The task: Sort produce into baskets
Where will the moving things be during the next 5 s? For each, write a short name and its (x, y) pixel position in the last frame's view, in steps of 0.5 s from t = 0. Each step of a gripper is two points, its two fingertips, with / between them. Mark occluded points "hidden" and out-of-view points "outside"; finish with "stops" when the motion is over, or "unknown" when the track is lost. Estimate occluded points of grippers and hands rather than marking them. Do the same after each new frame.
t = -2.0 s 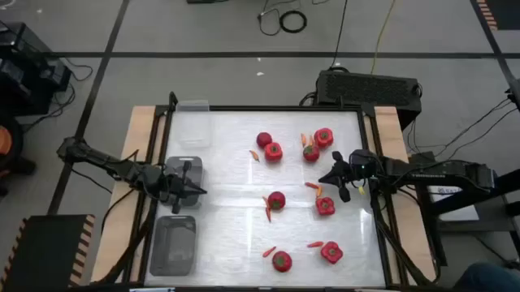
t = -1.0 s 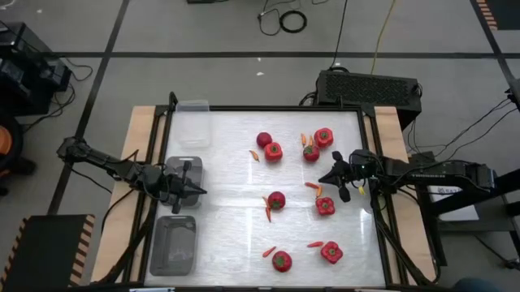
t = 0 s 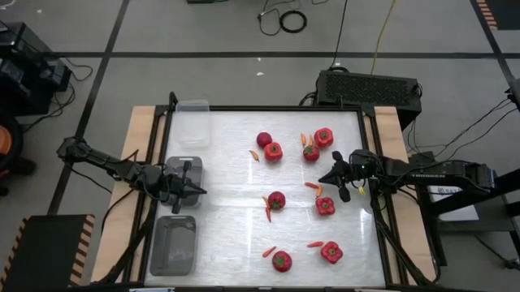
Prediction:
robot's left gripper: (207, 194)/(207, 194) (207, 194)/(207, 194) (207, 194)/(207, 194) (207, 194)/(207, 194) (206, 191)/(205, 191) (199, 171)/(199, 171) (198, 139)/(198, 139) (247, 145)/(248, 147) (278, 170)/(276, 186) (287, 186)/(284, 206) (286, 190)/(284, 210)
robot's right gripper: (318, 181)/(318, 181) (318, 181)/(318, 181) (318, 181)/(318, 181) (318, 181)/(318, 181) (315, 177)/(315, 177) (315, 163)/(315, 163) (313, 163)/(313, 163) (309, 163)/(309, 163) (297, 177)/(297, 177) (297, 191)/(297, 191) (299, 198)/(299, 198)

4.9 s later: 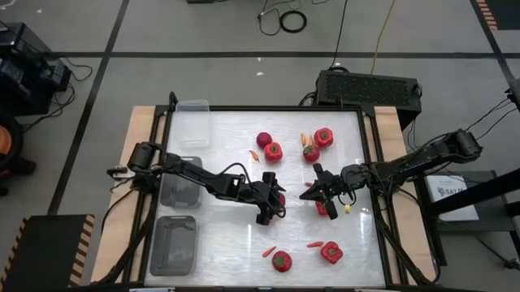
red tomato: (276, 200) (276, 200) (276, 200) (275, 200) hidden hidden hidden (188, 118) (193, 120) hidden hidden
robot's left gripper: (286, 191)/(284, 210) (284, 190)/(283, 209) (281, 192)/(280, 210) (281, 193)/(280, 209) (263, 162)/(264, 180) (218, 126)/(222, 142) (185, 111)/(196, 121) (183, 108)/(196, 119) (192, 107)/(204, 118) (221, 117)/(229, 131) (254, 134)/(254, 152)

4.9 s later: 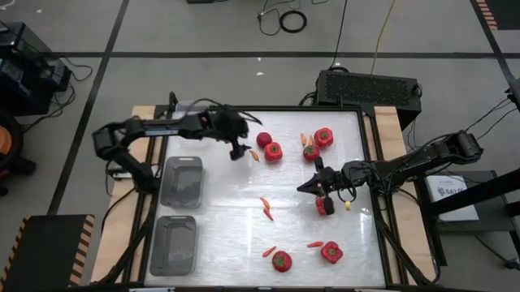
dark red tomato: (264, 140) (264, 140) (264, 140) (264, 141) (258, 136) (235, 123) (202, 116) (187, 116) (188, 115) (189, 117) (190, 118)
robot's left gripper: (249, 132)/(252, 149) (263, 132)/(262, 150) (266, 132)/(264, 148) (265, 132)/(264, 149) (263, 129)/(263, 143) (229, 113)/(234, 127) (199, 110)/(207, 120) (184, 113)/(194, 121) (184, 111)/(196, 120) (181, 108)/(194, 119) (214, 109)/(223, 118)

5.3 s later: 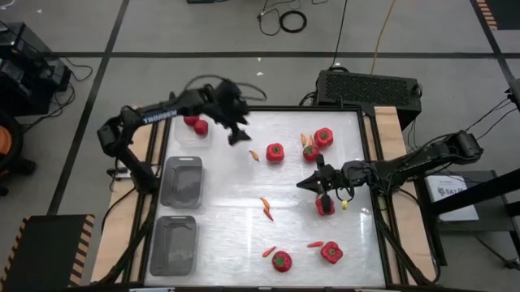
red tomato with green stem: (311, 153) (311, 153) (311, 153) (311, 153) (311, 154) (310, 154) (292, 147) (259, 135) (216, 124) (197, 123) (193, 128)
robot's left gripper: (250, 125)/(252, 140) (292, 134)/(292, 156) (310, 141)/(313, 160) (313, 140)/(317, 158) (313, 145)/(316, 162) (312, 146)/(315, 162) (313, 141)/(315, 156) (261, 126)/(262, 143) (211, 119)/(216, 133) (182, 116)/(193, 126) (182, 116)/(193, 128)
robot's right gripper: (296, 186)/(296, 186) (318, 184)/(318, 184) (325, 177)/(325, 177) (325, 177)/(325, 177) (324, 177)/(324, 177) (324, 177)/(324, 177) (324, 177)/(324, 177) (321, 175)/(321, 175) (317, 175)/(317, 175) stops

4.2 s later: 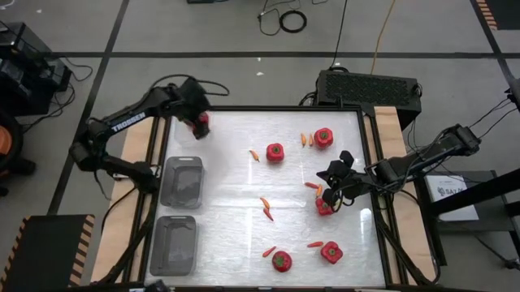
red tomato with green stem: (200, 120) (195, 125) (191, 130) (186, 135) hidden (187, 133) stops
robot's left gripper: (197, 114)/(205, 127) (182, 117)/(192, 127) (182, 116)/(194, 128) (193, 111)/(204, 122) (240, 146)/(239, 164) (274, 218)/(264, 242) (286, 228)/(276, 249) (285, 210)/(283, 228) (281, 230)/(275, 252) (284, 258)/(278, 283) (293, 254)/(289, 278)
robot's right gripper: (317, 174)/(317, 174) (316, 174)/(316, 174) (316, 174)/(316, 174) (313, 175)/(313, 175) (302, 183)/(302, 183) (291, 210)/(291, 210) (295, 217)/(295, 217) (290, 205)/(290, 205) (293, 212)/(293, 212) (299, 230)/(299, 230) (301, 233)/(301, 233)

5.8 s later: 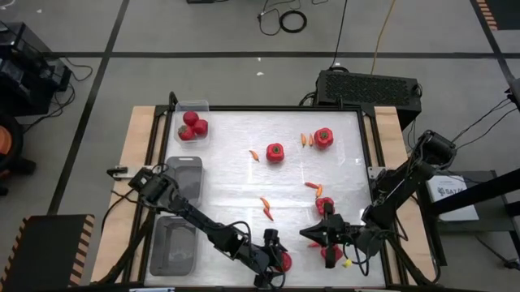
red tomato with green stem: (282, 261) (282, 261) (282, 261) (270, 227) (251, 192) (228, 156) (206, 121) (197, 108) (199, 111) stops
robot's left gripper: (288, 252)/(284, 275) (288, 252)/(284, 274) (287, 253)/(283, 272) (283, 233)/(280, 253) (238, 146)/(242, 164) (200, 102)/(211, 112) (193, 101)/(205, 108) (194, 104)/(207, 112) (193, 104)/(207, 112) (193, 97)/(206, 107) (193, 104)/(204, 114)
robot's right gripper: (300, 232)/(300, 232) (300, 232)/(300, 232) (300, 232)/(300, 232) (300, 232)/(300, 232) (300, 231)/(300, 231) (295, 221)/(295, 221) (288, 204)/(288, 204) (284, 190)/(284, 190) (283, 188)/(283, 188) (283, 185)/(283, 185) (282, 180)/(282, 180)

